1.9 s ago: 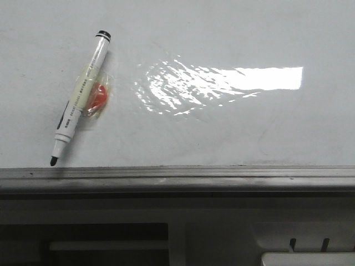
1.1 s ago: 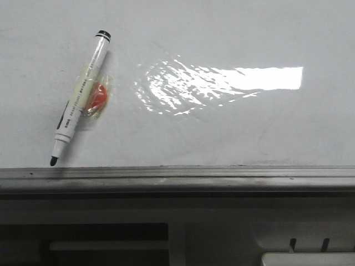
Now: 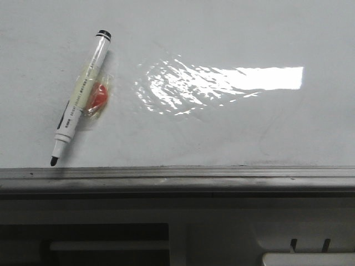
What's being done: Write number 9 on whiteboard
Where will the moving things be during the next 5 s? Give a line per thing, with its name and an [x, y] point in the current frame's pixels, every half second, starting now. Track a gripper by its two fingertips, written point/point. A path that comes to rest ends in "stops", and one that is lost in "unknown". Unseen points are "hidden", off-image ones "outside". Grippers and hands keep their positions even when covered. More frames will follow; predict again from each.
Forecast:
white marker with taped red magnet: [80, 98] [80, 98] [80, 98] [80, 98] [80, 98] [80, 98] [84, 97] [88, 75] [107, 65] [121, 73] [117, 71]
left gripper: outside outside outside outside [65, 91]/[55, 89] [82, 117]/[70, 110] [84, 130]/[73, 122] [81, 119]/[69, 109] [85, 117]/[74, 97] [91, 126]/[81, 100] [91, 128]/[80, 101]
right gripper: outside outside outside outside outside outside outside outside [194, 22]/[254, 28] [130, 34]/[204, 39] [112, 43]/[154, 47]

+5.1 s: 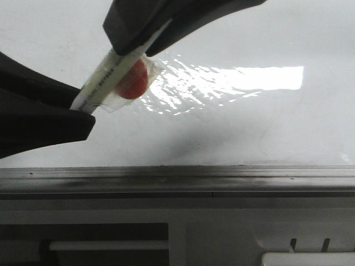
white marker with taped red magnet: [115, 71] [122, 65] [145, 40] [167, 15] [167, 0] [188, 17] [179, 79] [125, 54] [98, 50] [86, 39] [34, 39]
left gripper: [91, 129]/[79, 101] [92, 127]/[79, 86] outside outside outside outside outside [59, 64]/[39, 35] [101, 109]/[75, 79] [95, 91]/[67, 71] [51, 71]/[33, 69]
right gripper: [113, 44]/[145, 48] [121, 37]/[150, 42] outside outside outside outside [177, 51]/[201, 58] [127, 16]/[158, 30] [95, 9]/[141, 28] [77, 3]/[146, 25] [67, 0]/[155, 33]

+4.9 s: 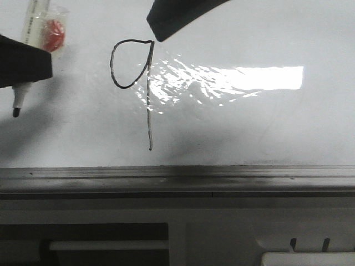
white marker with taped red magnet: [34, 32] [32, 66] [30, 89] [31, 91] [34, 90] [35, 91] [35, 93] [35, 93] [35, 93] [31, 94] [26, 95]
left gripper: [52, 65]/[33, 62] [49, 92]/[33, 94] [48, 109]/[33, 115] [52, 110]/[34, 117] [63, 108]/[35, 115] [69, 106]/[36, 114] outside outside outside outside outside
right gripper: [67, 0]/[155, 32] [68, 0]/[158, 36] [69, 0]/[159, 38] [69, 0]/[160, 38] [69, 0]/[159, 38] [53, 0]/[156, 30] [13, 0]/[148, 9] outside outside outside outside

